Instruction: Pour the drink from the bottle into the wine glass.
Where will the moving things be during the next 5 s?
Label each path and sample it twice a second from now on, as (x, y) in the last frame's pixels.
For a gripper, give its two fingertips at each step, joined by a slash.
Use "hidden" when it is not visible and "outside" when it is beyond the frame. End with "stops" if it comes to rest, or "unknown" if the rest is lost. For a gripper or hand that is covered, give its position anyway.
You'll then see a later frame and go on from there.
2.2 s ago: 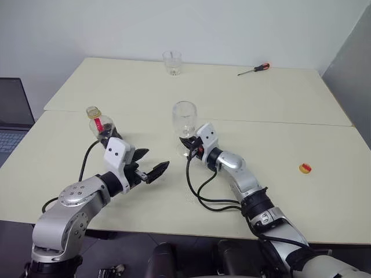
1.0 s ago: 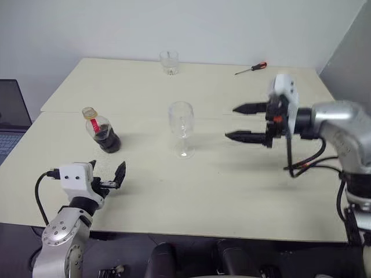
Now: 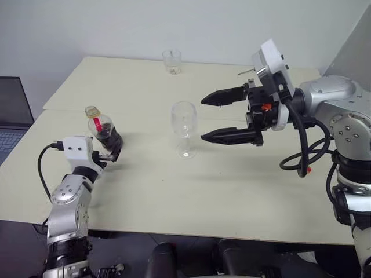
plastic bottle of dark drink: (105, 131) (105, 131) (111, 120) (128, 92) (144, 65) (152, 75) (158, 84) (160, 87) (161, 86) stops
left gripper: (92, 138)/(121, 142) (98, 132)/(125, 134) (105, 119)/(130, 122) (119, 91)/(142, 100) (132, 63)/(154, 77) (143, 68)/(156, 86) (153, 74)/(158, 93) (159, 75)/(159, 95) (163, 75)/(158, 95) (166, 74)/(158, 93) (167, 74)/(158, 93)
right gripper: (201, 102)/(201, 137) (206, 103)/(204, 137) (218, 107)/(213, 140) (236, 114)/(226, 143) (254, 120)/(240, 147) (251, 123)/(236, 150) (247, 127)/(233, 153) stops

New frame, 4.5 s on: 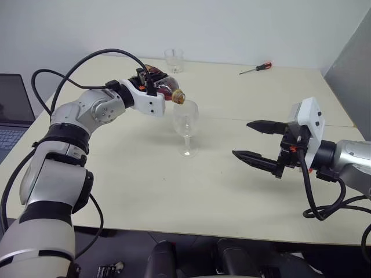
plastic bottle of dark drink: (161, 84) (161, 84) (161, 83) (159, 83) (158, 82) (155, 81) (147, 73) (125, 97) (118, 132) stops
left gripper: (166, 74)/(158, 93) (167, 74)/(158, 93) (166, 73)/(157, 92) (164, 72)/(156, 92) (162, 72)/(155, 91) (157, 71)/(153, 90) (137, 67)/(150, 83) (112, 99)/(135, 104) (107, 134)/(130, 136) (103, 142)/(129, 144) (95, 142)/(122, 147)
right gripper: (246, 125)/(232, 152) (245, 125)/(231, 152) (243, 126)/(230, 153) (242, 126)/(229, 153) (241, 125)/(228, 152) (240, 124)/(227, 151) (236, 119)/(224, 148) (224, 107)/(216, 139) (214, 105)/(211, 139) (222, 99)/(219, 133) (228, 94)/(226, 127)

